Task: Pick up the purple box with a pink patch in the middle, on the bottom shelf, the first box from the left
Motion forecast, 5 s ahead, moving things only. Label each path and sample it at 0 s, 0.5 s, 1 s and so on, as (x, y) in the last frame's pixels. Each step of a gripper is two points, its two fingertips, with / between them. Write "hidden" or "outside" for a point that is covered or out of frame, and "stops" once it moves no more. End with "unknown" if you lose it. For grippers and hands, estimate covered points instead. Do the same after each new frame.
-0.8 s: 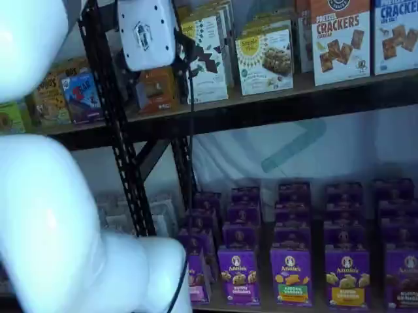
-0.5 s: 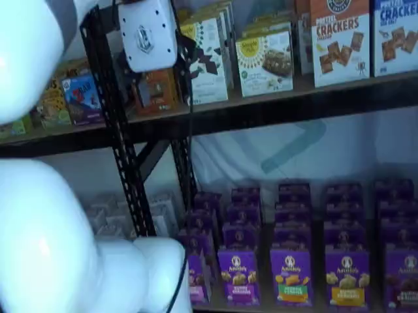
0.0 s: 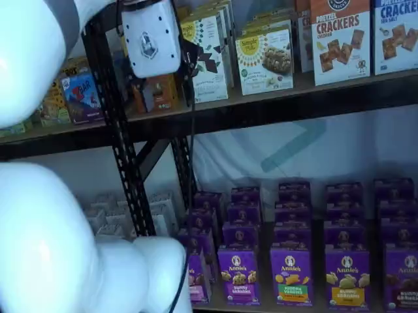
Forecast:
gripper: (151, 105)/(188, 100) (159, 121)/(195, 116) (165, 143)/(200, 141) (172, 162)/(206, 161) (174, 178)/(206, 177) (174, 190)/(206, 190) (177, 198)/(208, 198) (179, 208)/(210, 208) (176, 219)/(206, 219) (174, 234)/(204, 235) (173, 248)/(201, 250)

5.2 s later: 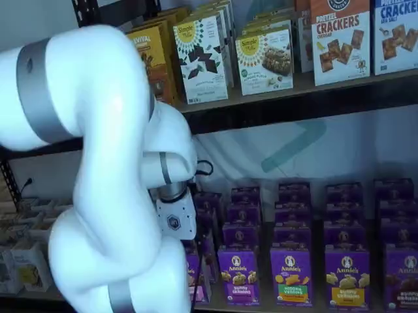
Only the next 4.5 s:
gripper: (174, 252)/(201, 253) (175, 265)/(202, 266) (178, 273)/(205, 274) (181, 277)/(207, 278) (184, 272)/(209, 273) (185, 264)/(209, 264) (187, 257)/(210, 256) (188, 250)/(210, 250) stops

